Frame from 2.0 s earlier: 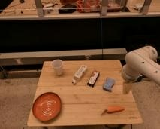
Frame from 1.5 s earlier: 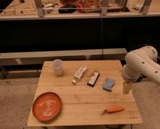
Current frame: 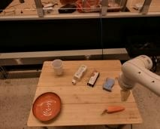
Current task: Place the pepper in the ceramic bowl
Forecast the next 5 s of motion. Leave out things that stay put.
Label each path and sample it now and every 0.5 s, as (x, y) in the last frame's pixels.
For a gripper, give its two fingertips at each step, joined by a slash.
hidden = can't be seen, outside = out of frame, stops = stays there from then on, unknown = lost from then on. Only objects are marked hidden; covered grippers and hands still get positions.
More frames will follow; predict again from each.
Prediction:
robot's right gripper: (122, 101)/(115, 82) (121, 107)/(113, 88) (121, 112)/(111, 93) (121, 114)/(110, 96) (121, 116)/(110, 98) (121, 117)/(109, 99) (121, 118)/(110, 101) (122, 119)/(110, 102) (121, 120)/(110, 103) (121, 121)/(109, 104) (120, 122)/(109, 104)

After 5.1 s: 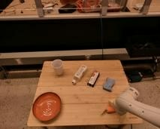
orange pepper with stem: (114, 110) (114, 110) (114, 110) (114, 110) (114, 110) (114, 110) (114, 110) (113, 109) (110, 110) (107, 110) (103, 110)
robot's right gripper: (120, 122)/(109, 104) (119, 122)/(108, 105) (118, 122)/(107, 105) (117, 122)/(106, 105) (115, 121)/(107, 107) (115, 121)/(106, 105) (114, 118)/(108, 109) (111, 114)/(110, 112) (110, 114)/(109, 112) (107, 114)/(106, 112) (103, 113)/(102, 112)

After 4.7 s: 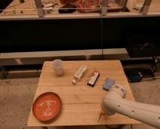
orange pepper with stem: (106, 110) (101, 110) (94, 110) (88, 108) (84, 106) (81, 104) (78, 103) (74, 103) (72, 103) (69, 102) (65, 102)
robot's right gripper: (105, 113)/(104, 112) (101, 113)/(100, 112) (95, 113)/(93, 111) (88, 111)/(87, 110) (85, 109)/(84, 108) (83, 108)/(81, 105) (80, 106)/(78, 104) (74, 106)/(73, 105) (74, 107)/(69, 102) (72, 106)/(67, 102) (67, 104)/(66, 103)

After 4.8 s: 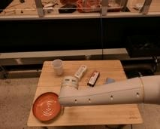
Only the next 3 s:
orange pepper with stem: (66, 102) (63, 102) (59, 101) (57, 101) (53, 101) (52, 101) (50, 102)
robot's right gripper: (68, 104)/(66, 103) (62, 104)/(61, 103) (60, 104)/(59, 103) (57, 105)/(56, 104) (54, 105)/(53, 104) (52, 105)/(51, 105) (50, 106)/(49, 105)

